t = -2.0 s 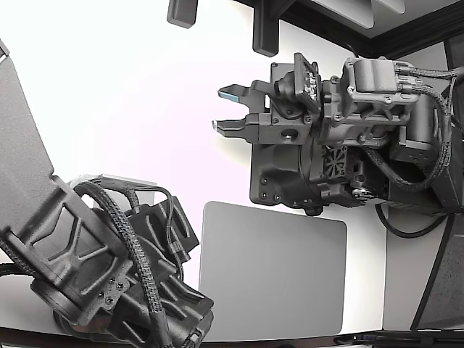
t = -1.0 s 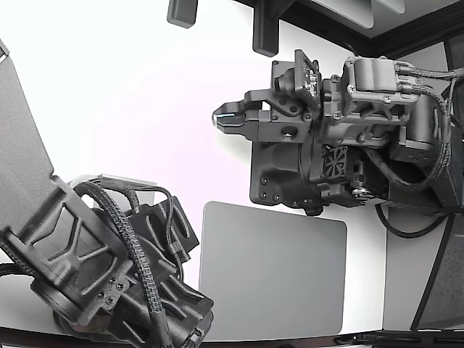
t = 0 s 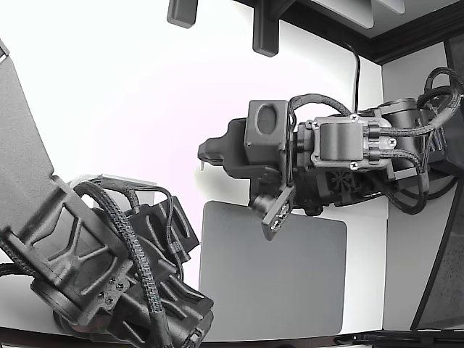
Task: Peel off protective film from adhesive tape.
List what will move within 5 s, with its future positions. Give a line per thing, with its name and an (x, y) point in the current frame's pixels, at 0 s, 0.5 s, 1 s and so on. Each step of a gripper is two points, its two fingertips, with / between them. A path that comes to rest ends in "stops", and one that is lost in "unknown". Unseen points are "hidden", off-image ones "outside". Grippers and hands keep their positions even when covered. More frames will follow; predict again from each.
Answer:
right gripper: (199, 152)/(199, 157) (189, 165)/(191, 169) (185, 156)/(185, 161) (183, 164)/(183, 168) (172, 161)/(172, 166) (169, 165)/(170, 170) (166, 170)/(166, 175) (163, 172)/(163, 177) stops

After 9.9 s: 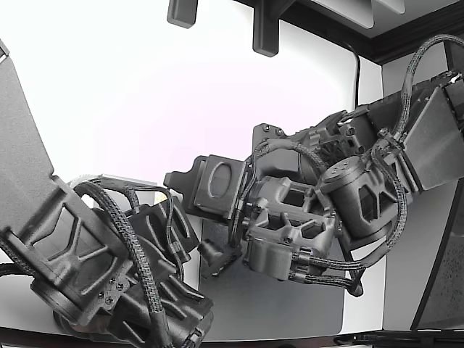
right gripper: (165, 178)/(165, 183) (166, 181)/(167, 186) (166, 180)/(167, 185) (166, 182)/(166, 187) (166, 184)/(166, 188) (165, 186)/(166, 190) stops

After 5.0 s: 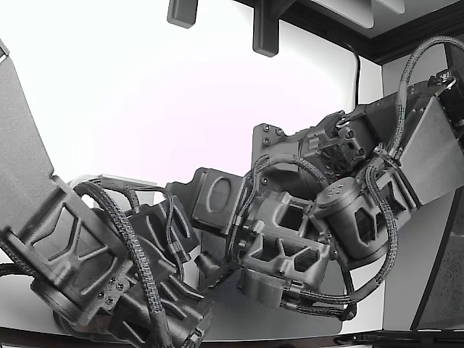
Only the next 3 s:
right gripper: (165, 189)/(166, 193) (162, 188)/(163, 192) (168, 184)/(168, 189) (188, 164)/(186, 176) (218, 133)/(211, 156) (232, 108)/(224, 138) (224, 94)/(217, 125)

